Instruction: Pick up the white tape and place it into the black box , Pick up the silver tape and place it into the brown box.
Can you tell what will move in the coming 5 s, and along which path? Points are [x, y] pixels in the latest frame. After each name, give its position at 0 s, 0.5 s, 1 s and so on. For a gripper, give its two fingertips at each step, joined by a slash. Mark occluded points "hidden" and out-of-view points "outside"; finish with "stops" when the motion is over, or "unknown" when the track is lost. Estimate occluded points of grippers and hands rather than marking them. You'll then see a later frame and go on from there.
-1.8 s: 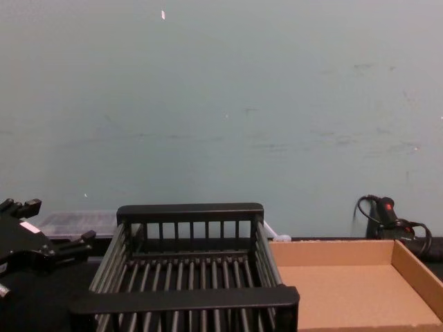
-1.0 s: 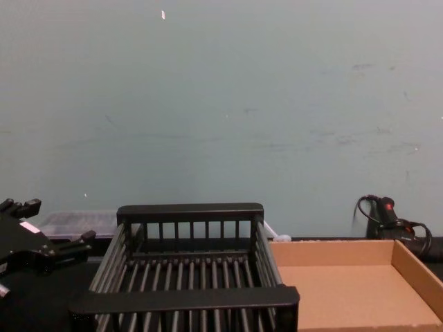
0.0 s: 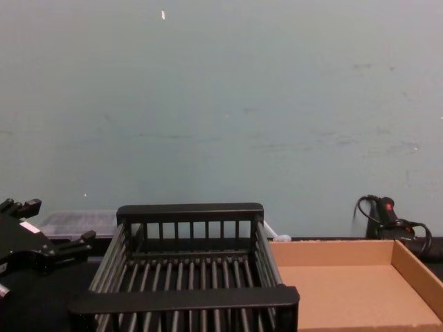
white tape roll: hidden hidden hidden hidden hidden hidden hidden hidden [427, 295] [378, 263] [322, 245]
right gripper: outside outside outside outside outside outside outside outside outside [388, 242]/[393, 235] [332, 223]/[338, 217]

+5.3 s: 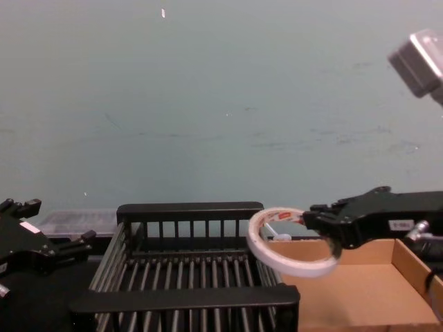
white tape roll: [294, 242] [261, 236] [241, 232] [233, 232] [231, 262] [227, 305] stops
right gripper: [305, 220]/[310, 214] [274, 215]/[279, 209] [254, 212]/[260, 206] [246, 211]/[252, 205] [243, 214]/[256, 202] [234, 219]/[264, 198] [236, 222]/[277, 195] [272, 220]/[313, 192] [318, 268]/[356, 232] [361, 328]/[395, 299] [381, 331]/[415, 327]

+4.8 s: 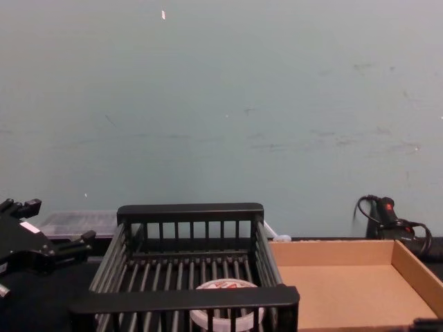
silver tape roll: hidden hidden hidden hidden hidden hidden hidden hidden hidden [368, 294] [372, 271]
right gripper: [381, 331]/[415, 327] outside outside outside outside outside outside outside outside [368, 283]/[380, 273] [373, 260]/[384, 252]

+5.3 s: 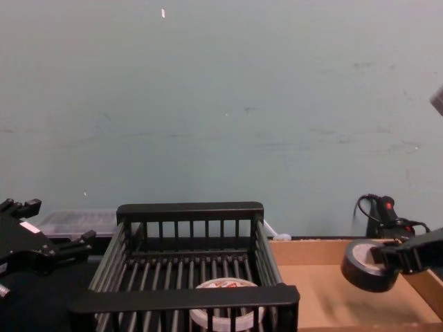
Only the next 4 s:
silver tape roll: [370, 266] [366, 278] [366, 288] [365, 295] stops
right gripper: [372, 255]/[383, 248] [370, 257]/[386, 248] [360, 261]/[395, 245] [355, 263]/[401, 241] [361, 252]/[409, 226] [389, 224]/[436, 190] [405, 248]/[442, 214] stops

